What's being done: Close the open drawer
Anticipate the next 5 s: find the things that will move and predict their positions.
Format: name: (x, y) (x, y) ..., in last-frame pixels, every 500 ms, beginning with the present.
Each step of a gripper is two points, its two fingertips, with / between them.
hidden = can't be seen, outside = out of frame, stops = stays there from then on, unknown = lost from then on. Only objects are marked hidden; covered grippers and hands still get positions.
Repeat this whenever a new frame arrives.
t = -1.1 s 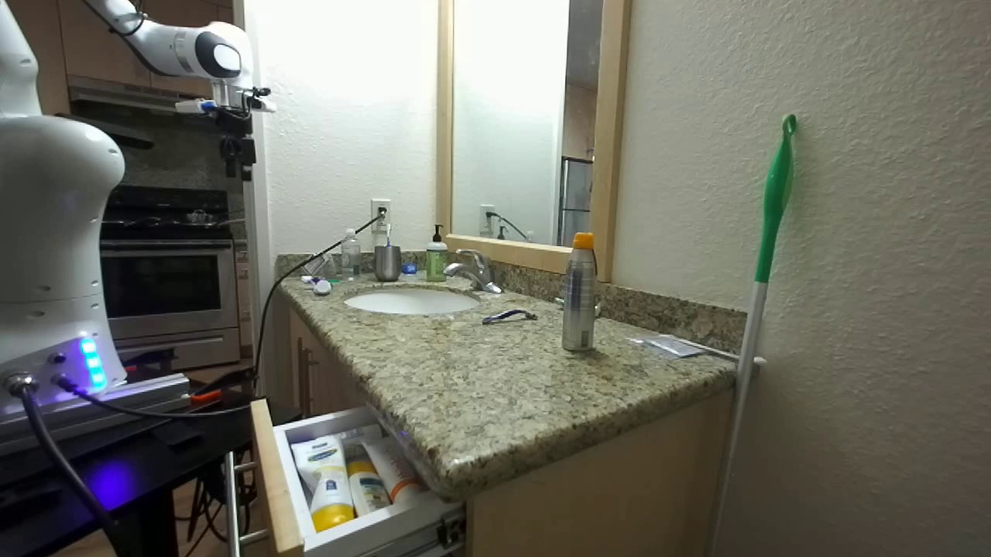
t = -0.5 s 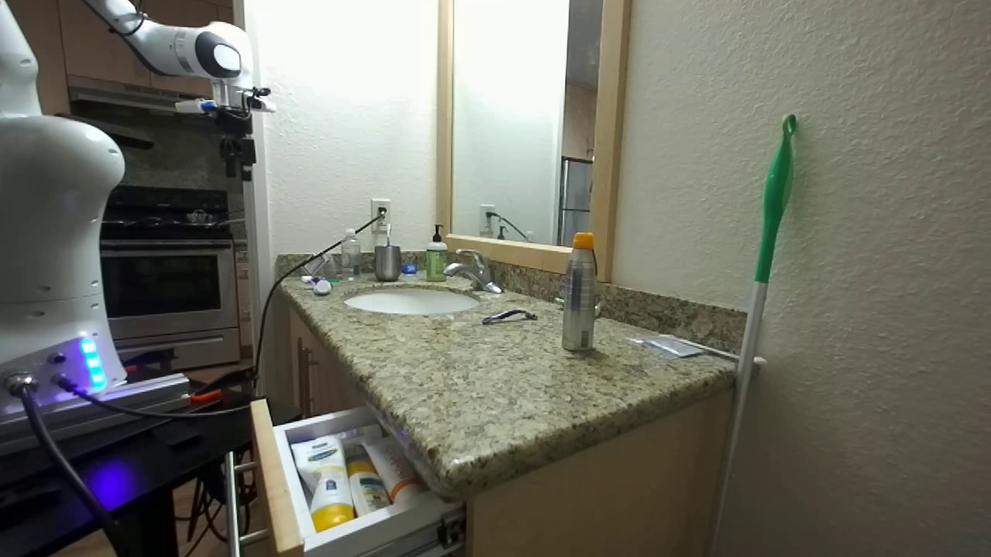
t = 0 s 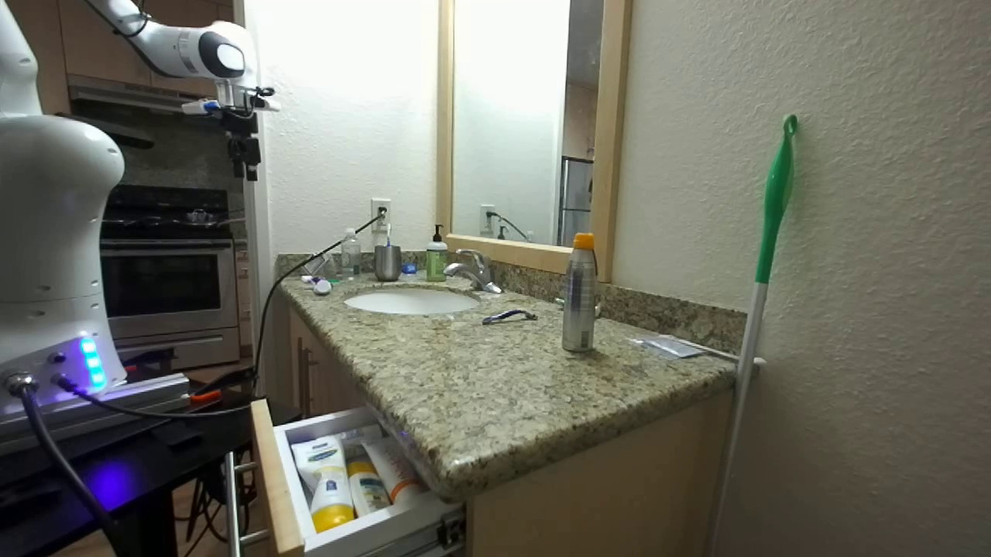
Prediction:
gripper: (255, 181)/(242, 178) (261, 119)/(257, 111) (283, 121)/(286, 117) (260, 155)/(283, 156) (259, 154)/(284, 156) (280, 198)/(322, 203) (226, 265)/(297, 274) (224, 361)/(295, 373) (229, 371)/(298, 386) (159, 400)/(224, 422) (190, 413)/(233, 439)

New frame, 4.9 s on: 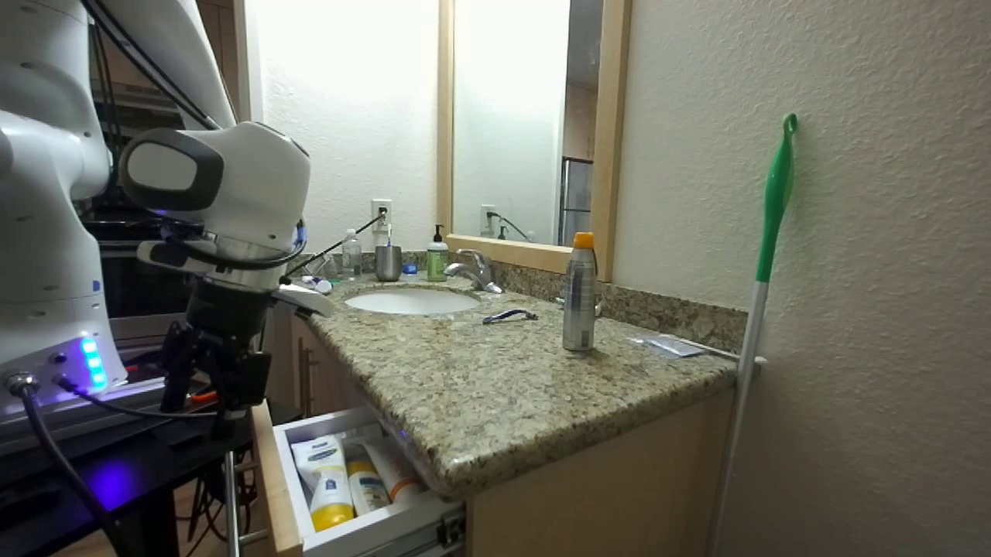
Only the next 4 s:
wooden drawer with metal handle: (334, 486) (360, 484) (401, 475) (415, 472) stops
gripper: (173, 412)/(222, 437) (236, 418)/(268, 443) (313, 428)/(338, 436) (328, 423)/(351, 429) (306, 411)/(350, 411) (276, 420)/(330, 423) (264, 427)/(320, 430) (254, 451)/(311, 456) (277, 446)/(324, 452)

